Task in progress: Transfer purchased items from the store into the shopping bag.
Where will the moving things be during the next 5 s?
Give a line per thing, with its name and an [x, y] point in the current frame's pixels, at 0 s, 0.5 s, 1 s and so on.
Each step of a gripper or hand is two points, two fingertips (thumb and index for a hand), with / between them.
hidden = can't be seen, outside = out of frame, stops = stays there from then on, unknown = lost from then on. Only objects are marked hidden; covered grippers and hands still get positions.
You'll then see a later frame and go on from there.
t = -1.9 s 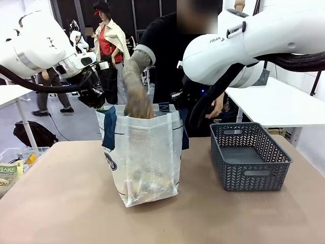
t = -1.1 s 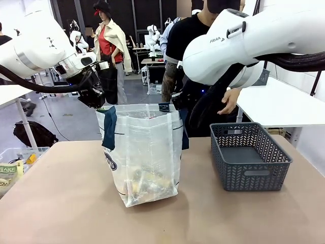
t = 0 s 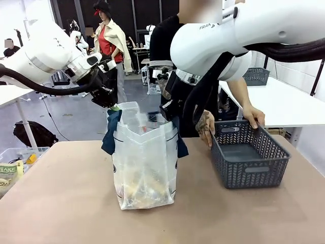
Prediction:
translucent white shopping bag with blue handles: [144, 156] [140, 156] [139, 157] [138, 159] [137, 161] [134, 161] [132, 160] stops
gray perforated plastic basket: [248, 154] [254, 115] [266, 104] [278, 100] [286, 98] stops
gray perforated plastic basket: [251, 77] [251, 77] [251, 77] [251, 77] [251, 77] [251, 77] [252, 77] [256, 79] [260, 81] [264, 83] [269, 87]
human hand on the left: [214, 134]/[210, 147] [220, 105]/[222, 115] [241, 98]/[244, 107] [265, 97]/[267, 104] [280, 96]/[283, 103] [277, 93]/[281, 100] [264, 95]/[266, 100] [243, 107]/[247, 112] [223, 120]/[227, 125] [210, 129]/[215, 134] [209, 132]/[213, 138]
human hand on the right: [255, 128]/[263, 126] [246, 95]/[251, 93] [248, 87]/[253, 87] [254, 86]/[260, 86] [258, 85]/[264, 86] [254, 82]/[259, 83] [247, 78]/[252, 77] [247, 77]/[252, 77] [248, 76]/[253, 76] [249, 77]/[254, 78] [254, 81]/[258, 81]
robot's left gripper: [118, 114]/[118, 114] [126, 115]/[123, 117] [135, 110]/[130, 115] [143, 109]/[139, 113] [145, 107]/[142, 112] [146, 107]/[144, 113] [147, 109]/[144, 114] [147, 115]/[145, 117] stops
robot's right gripper: [166, 128]/[166, 128] [163, 124]/[163, 124] [159, 123]/[159, 123] [151, 126]/[151, 126] [149, 126]/[148, 126] [143, 126]/[142, 126] [137, 127]/[137, 128] stops

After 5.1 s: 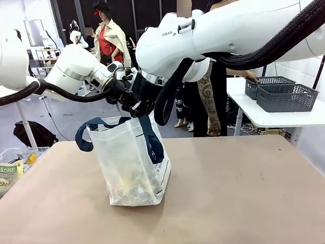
translucent white shopping bag with blue handles: [131, 160] [132, 161] [133, 161] [133, 161] [133, 161] [133, 161] [133, 161] [133, 162] [134, 162] [135, 163] [137, 164]
human hand on the left: [208, 132]/[212, 138] [204, 136]/[208, 143] [205, 134]/[209, 141] [207, 133]/[211, 140] [213, 133]/[217, 140] [218, 134]/[222, 141] [221, 135]/[225, 143] stops
human hand on the right: [254, 82]/[258, 81] [228, 88]/[231, 86] outside outside outside outside outside outside outside outside outside
robot's left gripper: [147, 116]/[147, 116] [150, 115]/[148, 117] [150, 113]/[148, 117] [151, 112]/[149, 116] [151, 112]/[149, 116] [151, 113]/[150, 117] [151, 109]/[148, 118] [149, 107]/[147, 117] [149, 108]/[147, 118] [151, 111]/[145, 121] [152, 116]/[145, 123]
robot's right gripper: [135, 127]/[135, 127] [135, 126]/[133, 127] [137, 126]/[129, 129] [136, 127]/[127, 130] [133, 129]/[131, 130] [131, 131]/[131, 131] [131, 131]/[131, 131] [129, 130]/[129, 130] [129, 133]/[129, 133] stops

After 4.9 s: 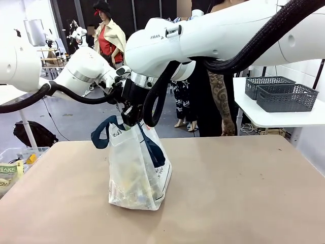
translucent white shopping bag with blue handles: [137, 164] [137, 164] [137, 164] [137, 164] [137, 164] [135, 163] [127, 158] [120, 152] [86, 151] [53, 149] [39, 148]
robot's left gripper: [152, 115]/[145, 123] [152, 119]/[147, 122] [150, 121]/[149, 121] [150, 121]/[150, 121] [149, 121]/[149, 121] [148, 122]/[148, 122] [143, 123]/[143, 123] [114, 111]/[114, 111] [75, 107]/[74, 107] [37, 99]/[37, 99] [18, 103]/[18, 103]
robot's right gripper: [128, 134]/[128, 134] [128, 134]/[128, 134] [129, 133]/[129, 133] [136, 125]/[127, 129] [167, 105]/[147, 111] [268, 103]/[242, 97] [321, 127]/[295, 111] [315, 122]/[289, 107] stops

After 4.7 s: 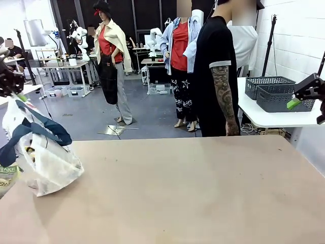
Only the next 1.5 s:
robot's left gripper: [24, 101]/[23, 101] [21, 98]/[17, 99] [33, 86]/[17, 90] [107, 99]/[86, 99]

